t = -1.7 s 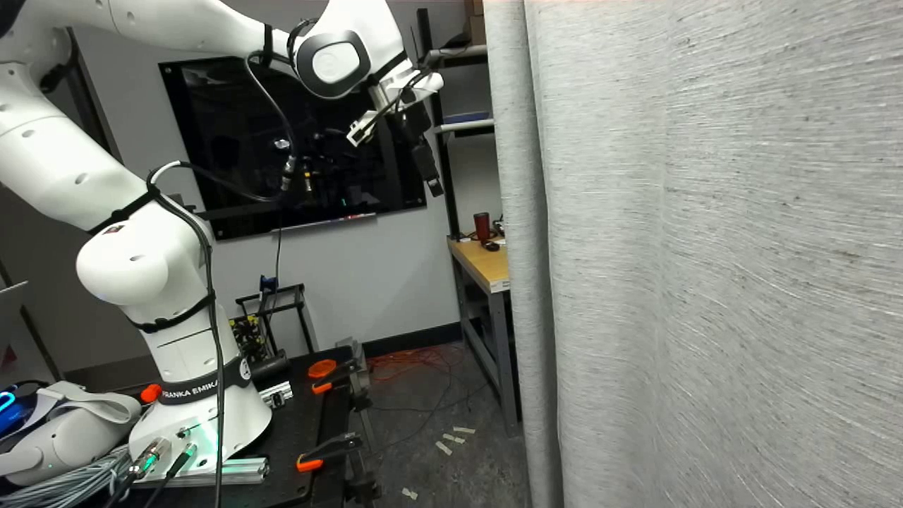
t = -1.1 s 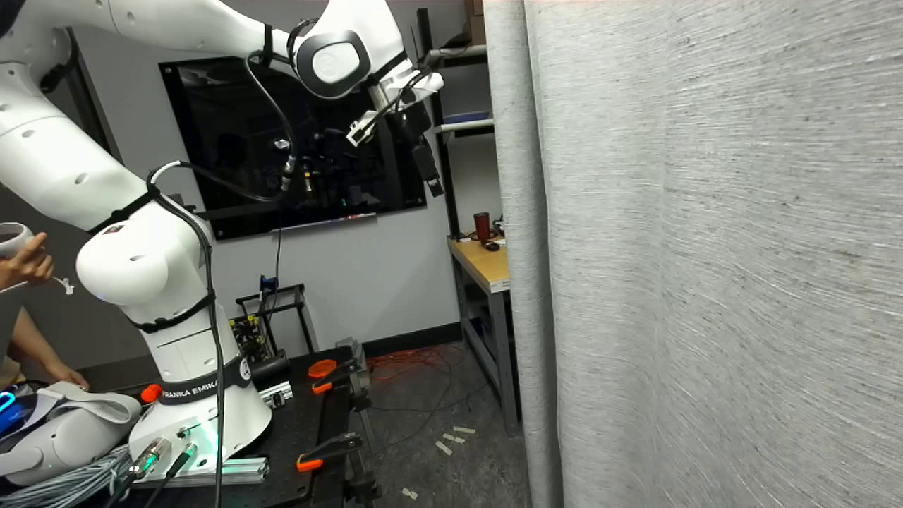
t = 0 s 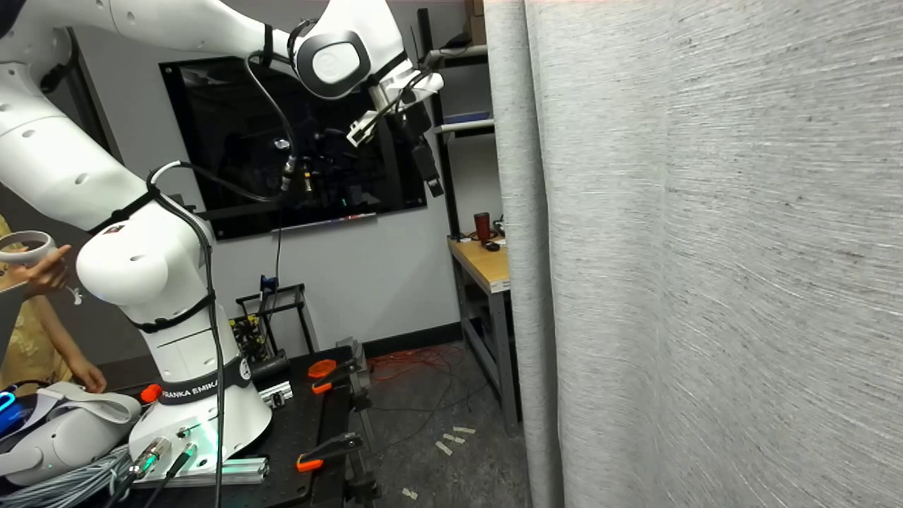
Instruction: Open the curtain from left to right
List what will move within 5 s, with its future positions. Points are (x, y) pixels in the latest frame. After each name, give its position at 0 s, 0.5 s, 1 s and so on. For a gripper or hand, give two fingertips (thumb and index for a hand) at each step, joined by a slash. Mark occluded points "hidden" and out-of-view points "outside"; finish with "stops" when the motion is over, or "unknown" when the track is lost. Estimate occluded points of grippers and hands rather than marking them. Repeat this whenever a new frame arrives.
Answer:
white VR controller: (30, 257) (25, 258) (20, 258) (46, 257) (79, 238) (61, 214) (35, 214) (33, 194) (43, 188) (56, 186) (68, 184)
black robot gripper: (439, 195)/(430, 185) (439, 195)/(430, 185) (439, 195)/(430, 185) (441, 199)/(431, 186) (457, 200)/(442, 189) (494, 170)/(471, 167) (507, 144)/(481, 149) (516, 114)/(488, 126) (523, 99)/(496, 112) (529, 88)/(504, 101) (535, 78)/(512, 89)
human hand on the left: (25, 250)/(69, 247) (21, 250)/(64, 248) (17, 251)/(58, 250) (48, 254)/(86, 242) (76, 236)/(99, 234) (55, 210)/(82, 210) (27, 209)/(66, 196) (27, 190)/(51, 179) (37, 183)/(58, 175) (48, 181)/(70, 174) (59, 178)/(82, 174)

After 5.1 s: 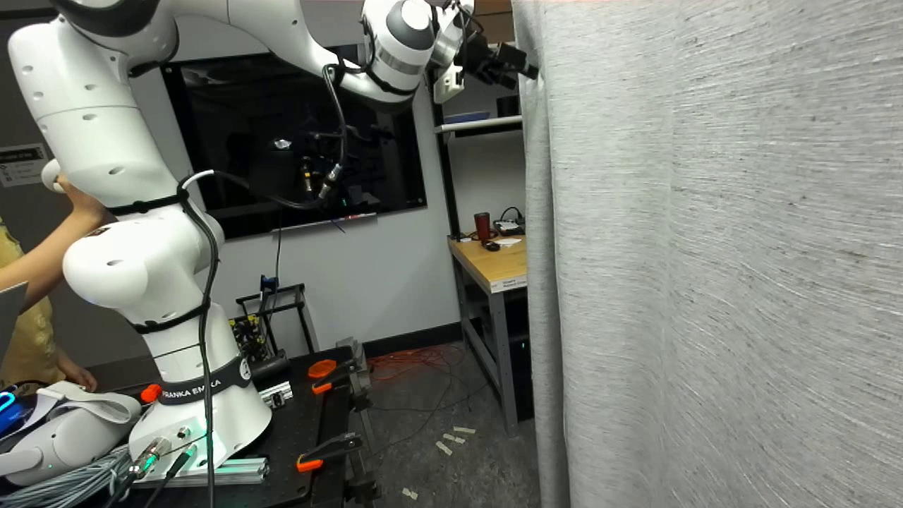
grey curtain: (715, 251) (720, 251) (724, 251) (728, 251) (731, 252) (734, 252) (738, 253) (749, 254) (754, 254) stops
white VR controller: (69, 183) (61, 182) (53, 180) (45, 178) hidden hidden hidden hidden hidden hidden hidden
black robot gripper: (536, 76)/(514, 87) (542, 55)/(521, 70) (549, 34)/(528, 52) (555, 14)/(535, 35) outside outside outside outside outside outside outside
human hand on the left: (61, 178)/(83, 174) (52, 176)/(79, 169) (44, 174)/(76, 165) (37, 172)/(72, 161) outside outside outside outside outside outside outside

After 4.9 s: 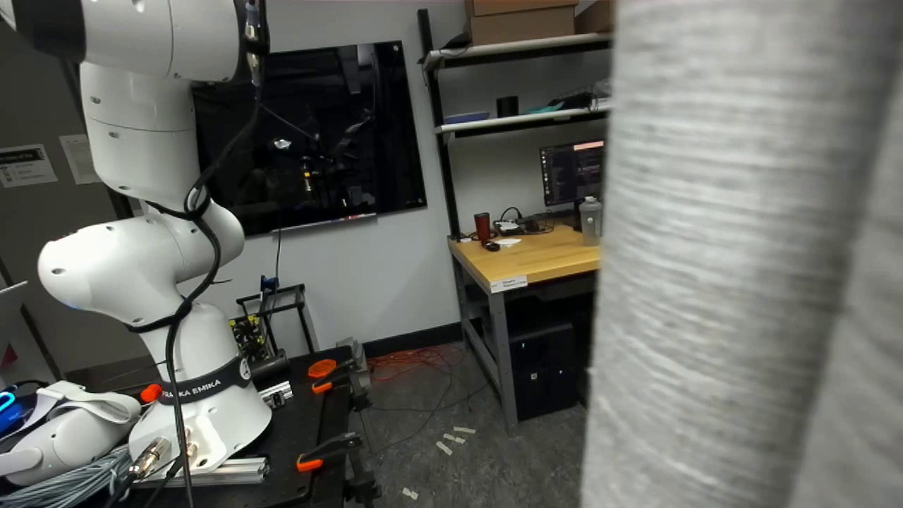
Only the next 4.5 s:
grey curtain: (755, 258) hidden hidden hidden hidden hidden (855, 395) (856, 391) (861, 379) (866, 384)

